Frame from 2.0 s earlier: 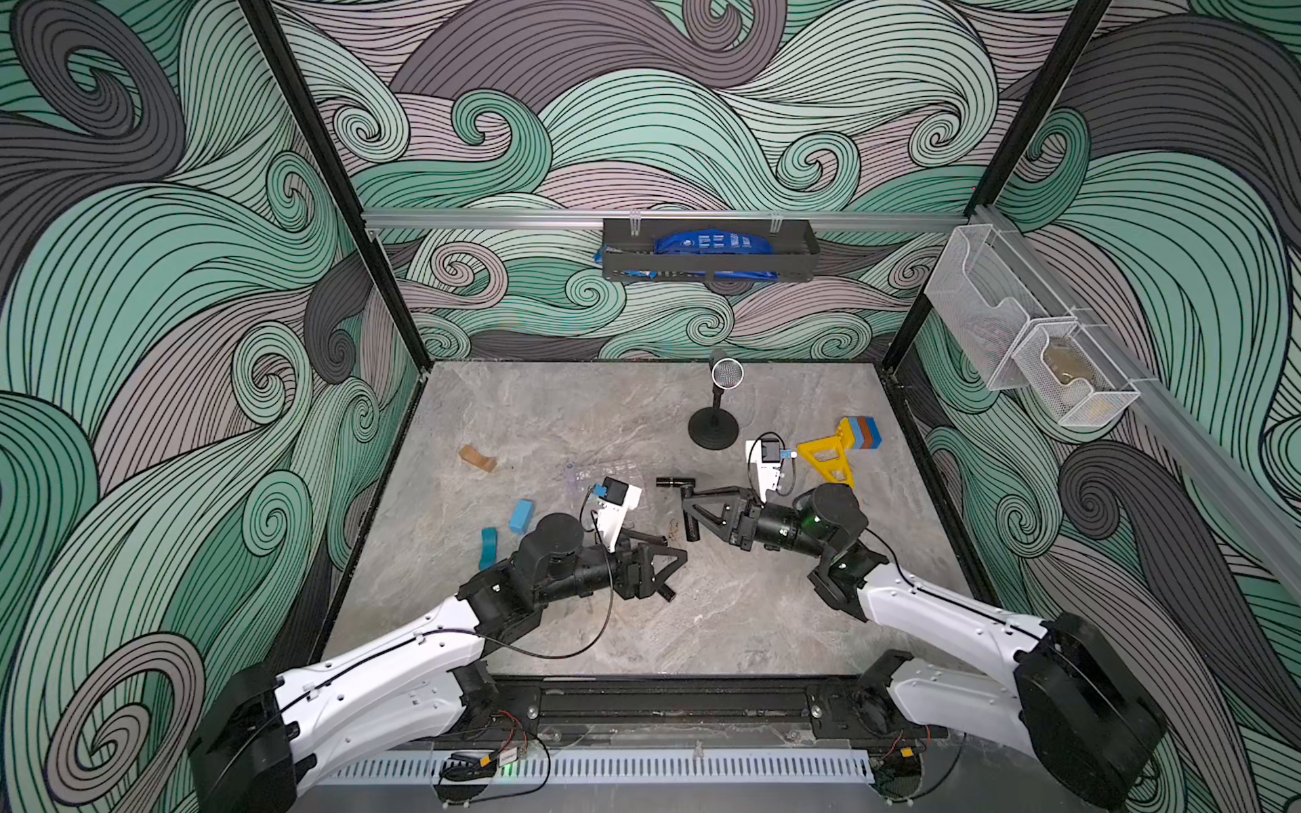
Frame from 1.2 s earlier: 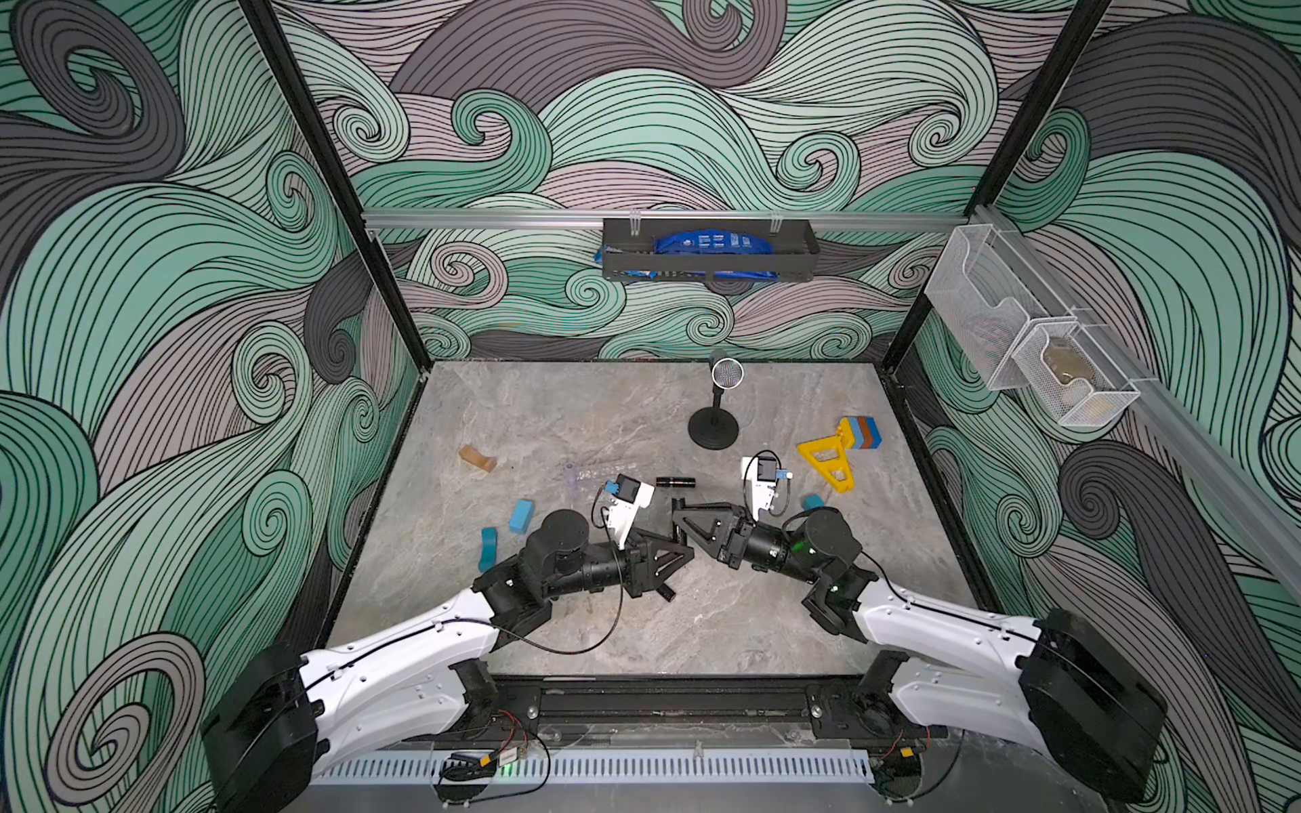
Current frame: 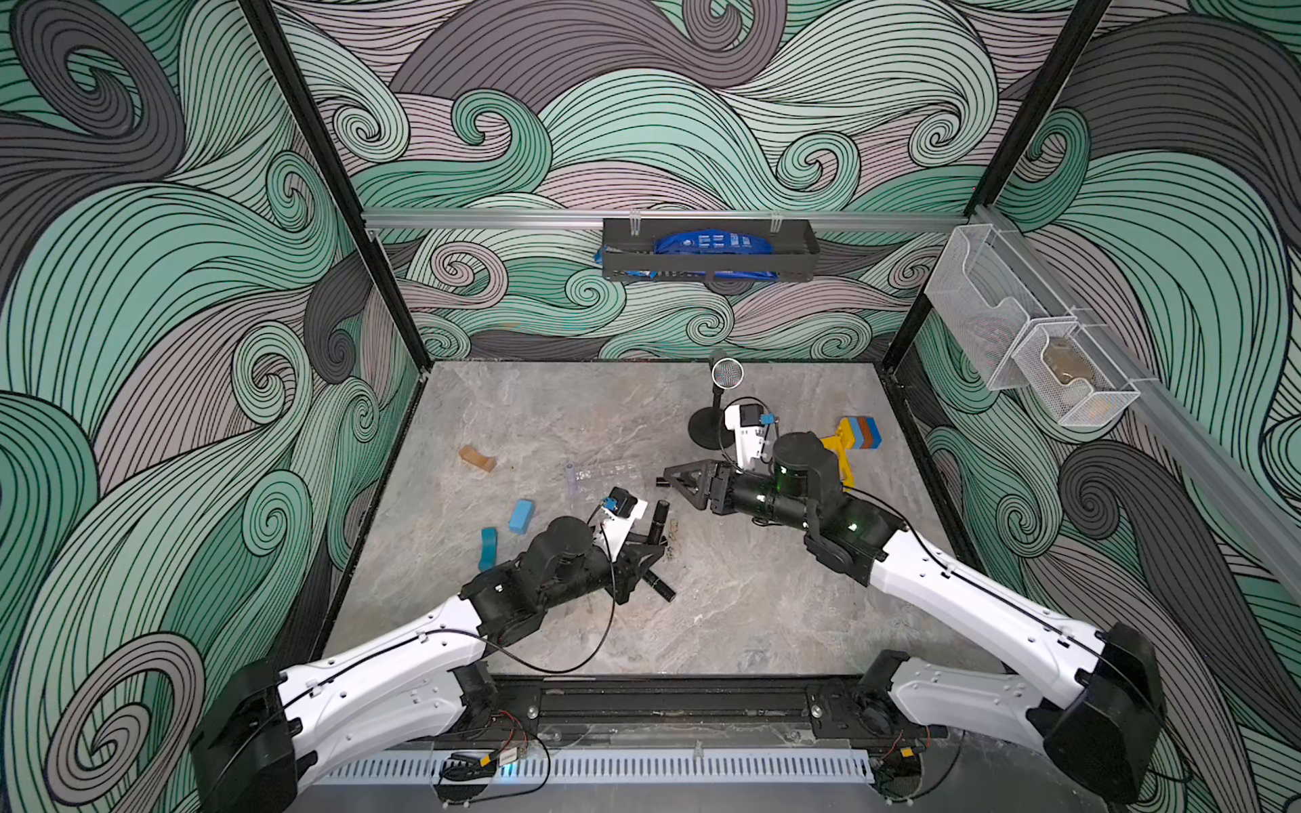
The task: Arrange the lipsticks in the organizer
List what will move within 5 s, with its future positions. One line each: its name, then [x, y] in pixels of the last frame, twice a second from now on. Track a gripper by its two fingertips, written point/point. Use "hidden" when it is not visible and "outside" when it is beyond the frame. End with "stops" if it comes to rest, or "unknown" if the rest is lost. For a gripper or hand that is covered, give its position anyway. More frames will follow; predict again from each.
black lipstick tube: [657, 522] [653, 524] [650, 524] [649, 523] [646, 522] [642, 515] [612, 494] [621, 499] [630, 504] [638, 508] [637, 512]
robot's left gripper: [653, 543]/[662, 551] [649, 536]/[658, 545] [648, 536]/[657, 545] [642, 537]/[652, 545] [640, 537]/[649, 546] [570, 502]/[606, 512] [514, 508]/[552, 506] [578, 514]/[609, 510] [607, 503]/[624, 492] [624, 506]/[633, 500] [625, 509]/[634, 503]
robot's right gripper: [664, 474]/[681, 474] [650, 500]/[666, 498] [646, 501]/[657, 500] [639, 504]/[653, 504] [639, 508]/[648, 508] [642, 494]/[651, 495] [608, 476]/[618, 473] [645, 455]/[652, 455] [650, 489]/[651, 494] stops

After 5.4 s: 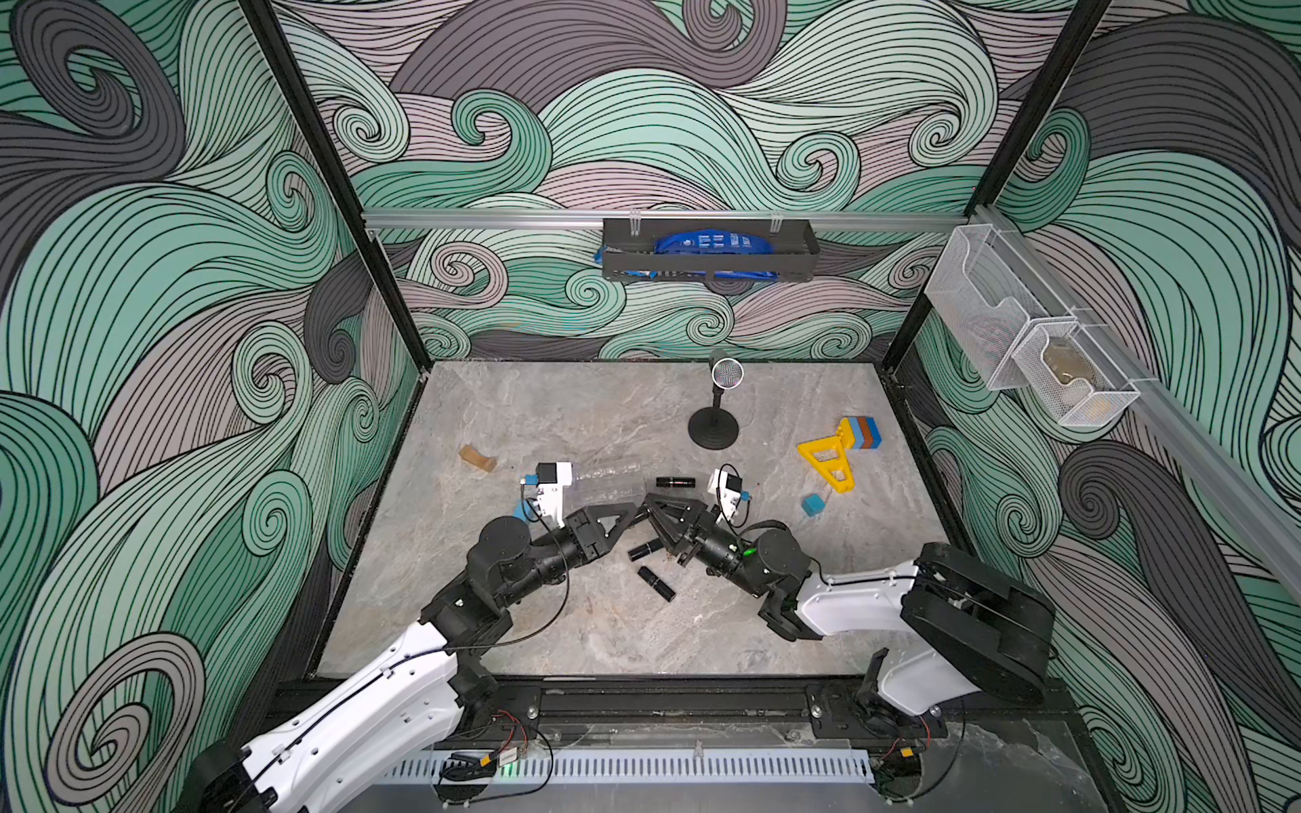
black lipstick tube: [636, 514] [634, 516] [632, 520] [632, 520] [632, 522] [626, 516] hidden hidden [577, 449] [577, 456] [582, 464]
robot's left gripper: [629, 512]/[636, 509] [626, 517]/[632, 515] [625, 521]/[631, 519] [627, 520]/[635, 517] [628, 522]/[634, 520] [611, 519]/[618, 517] [585, 474]/[597, 478] [584, 446]/[595, 450] [573, 440]/[583, 445] [573, 449]/[583, 453] [580, 454]/[590, 459]
robot's right gripper: [646, 498]/[643, 504] [644, 500]/[641, 506] [642, 501]/[639, 510] [644, 501]/[641, 508] [644, 503]/[641, 510] [653, 500]/[648, 516] [672, 506]/[675, 516] [675, 514]/[683, 517] [693, 520]/[701, 522] stops

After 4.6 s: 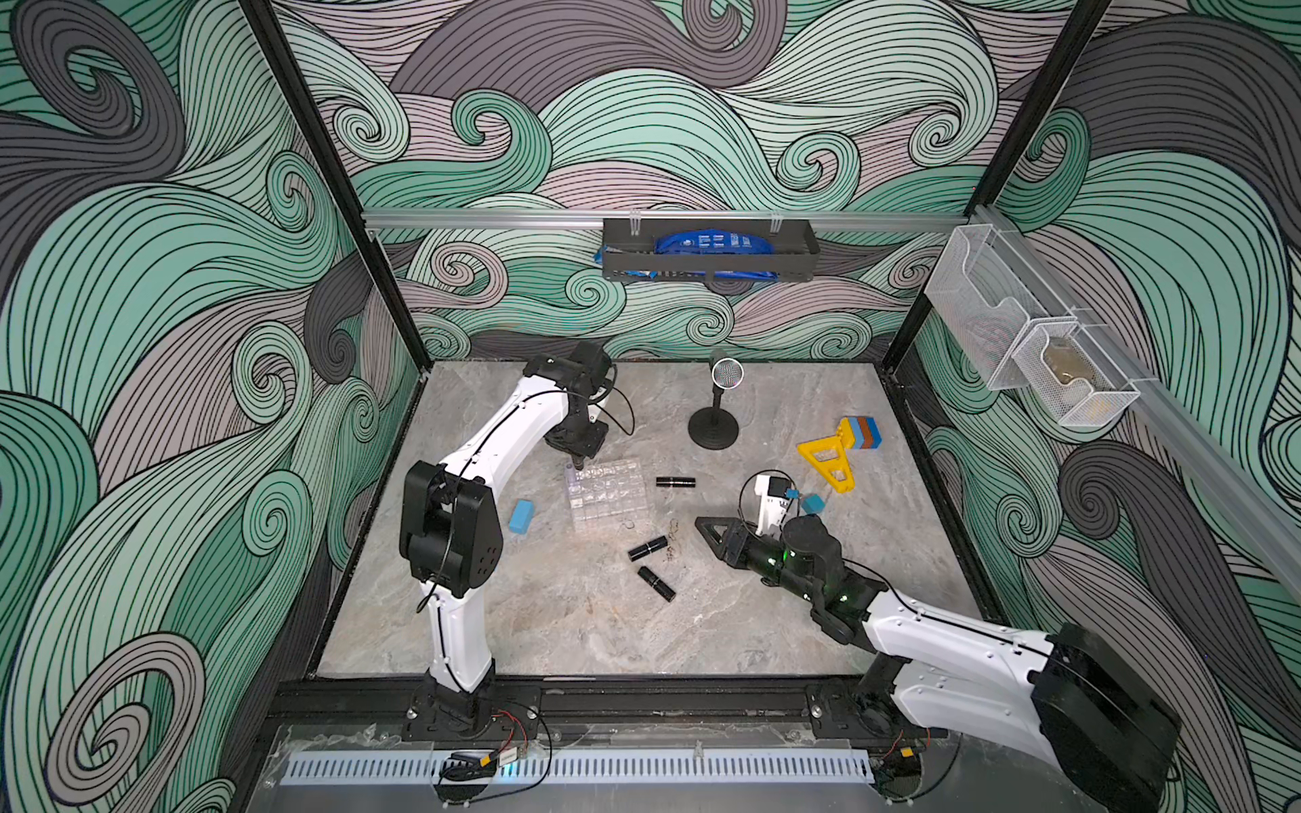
robot's left gripper: [574, 451]/[583, 455] [581, 456]/[590, 460] [580, 459]/[589, 463] [581, 462]/[590, 466] [581, 464]/[590, 468] [580, 462]/[592, 467] [581, 456]/[596, 464] [584, 436]/[607, 442] [601, 514]/[624, 519] [605, 505]/[627, 509] [608, 506]/[630, 510]
robot's right gripper: [696, 521]/[705, 523] [696, 520]/[705, 522] [693, 525]/[702, 528] [693, 526]/[701, 528] [692, 527]/[700, 529] [692, 528]/[700, 530] [693, 523]/[701, 525] [684, 487]/[704, 489] [658, 473]/[685, 471] [655, 479]/[682, 475] [661, 488]/[686, 483]

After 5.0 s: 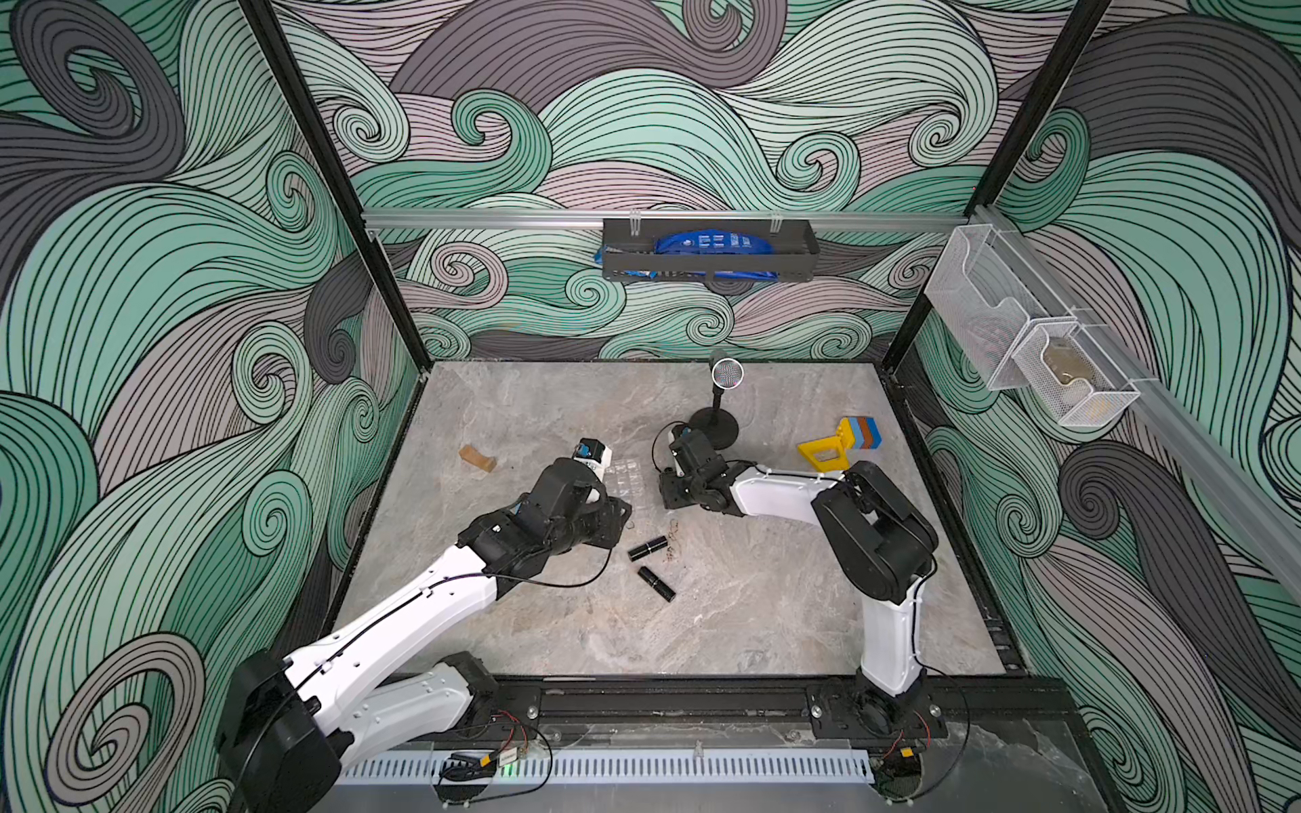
black lipstick tube: hidden hidden [691, 502] [693, 516] [693, 522] [693, 522] [693, 524] [693, 524] [703, 530] [688, 549] [671, 551]
robot's left gripper: [608, 506]/[630, 510] [607, 509]/[629, 513] [621, 524]/[646, 532] [675, 554]/[697, 564] [685, 554]/[702, 564] [690, 553]/[705, 563] [696, 558]/[705, 565] [696, 562]/[703, 566] [643, 520]/[666, 529] [662, 533]/[683, 540] [663, 543]/[676, 547]
robot's right gripper: [661, 488]/[686, 483] [670, 481]/[680, 479] [692, 492]/[702, 492] [686, 523]/[693, 523] [688, 520]/[694, 521] [688, 521]/[694, 522] [687, 523]/[693, 524] [686, 522]/[692, 524] [696, 528]/[704, 526] [678, 546]/[686, 537] [660, 555]/[667, 543]

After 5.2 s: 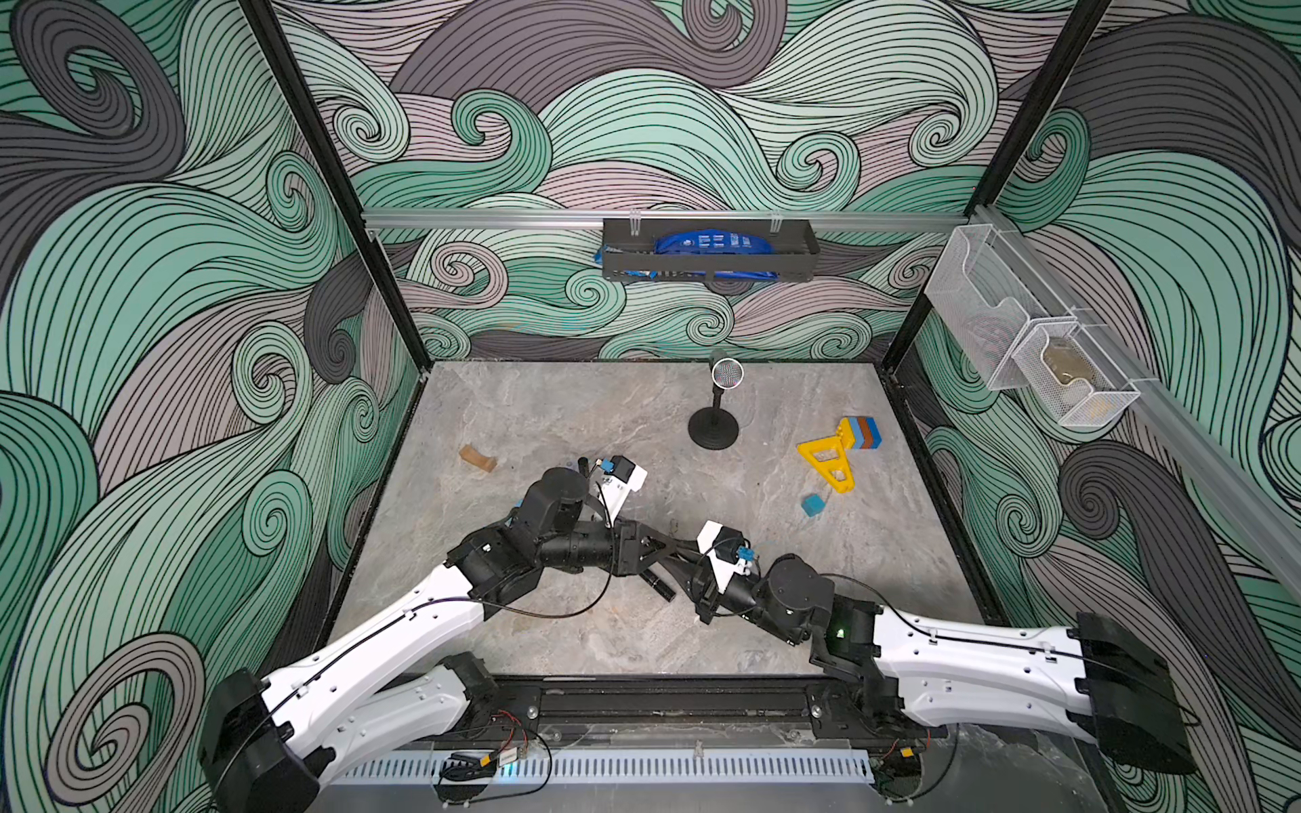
black lipstick tube: [665, 551] [664, 551] [660, 544] [649, 519] [640, 492] [640, 482] [653, 491] [657, 494] [658, 494] [644, 483] [616, 462]
robot's left gripper: [664, 543]/[674, 547] [663, 543]/[671, 546] [661, 539]/[669, 542] [634, 502]/[643, 503] [629, 480]/[636, 480] [627, 475]/[633, 474] [642, 482]/[648, 482] [650, 489]/[655, 489] [646, 490]/[657, 491] [580, 481]/[609, 478] [524, 506]/[556, 496]
robot's right gripper: [656, 556]/[664, 543] [654, 555]/[662, 543] [653, 557]/[668, 535] [694, 514]/[714, 497] [695, 511]/[699, 517] [673, 509]/[673, 526] [669, 489]/[667, 507] [664, 486]/[661, 499] [665, 485]/[662, 494] [664, 469]/[665, 477] [611, 442]/[621, 442]

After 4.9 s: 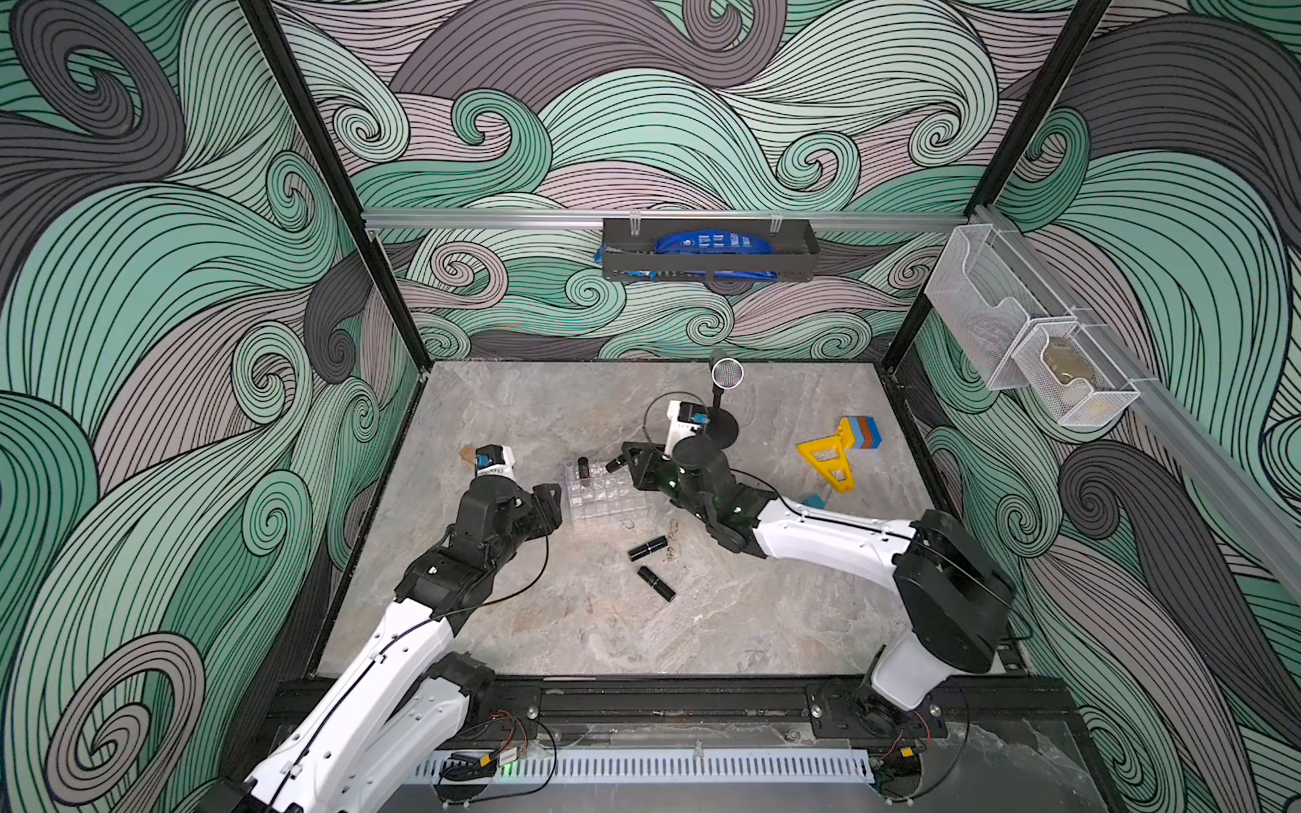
black lipstick tube: [657, 583] [657, 583] [657, 583] [657, 583] [657, 583] [657, 583] [657, 583] [657, 583] [657, 583] hidden [677, 543]
robot's left gripper: [526, 498]/[558, 488] [525, 507]/[556, 498] [526, 510]/[556, 500] [527, 510]/[556, 500] [534, 506]/[562, 498] [541, 505]/[570, 501] [552, 537]/[585, 537] [541, 545]/[575, 543] [549, 556]/[582, 553] [551, 562]/[582, 559] [621, 581]/[648, 588]
robot's right gripper: [625, 445]/[634, 446] [597, 450]/[607, 446] [591, 453]/[600, 448] [592, 461]/[601, 456] [586, 455]/[603, 446] [638, 450]/[657, 444] [666, 534]/[690, 524] [664, 590]/[689, 575] [645, 595]/[668, 578] [638, 590]/[647, 582] [669, 536]/[676, 533]

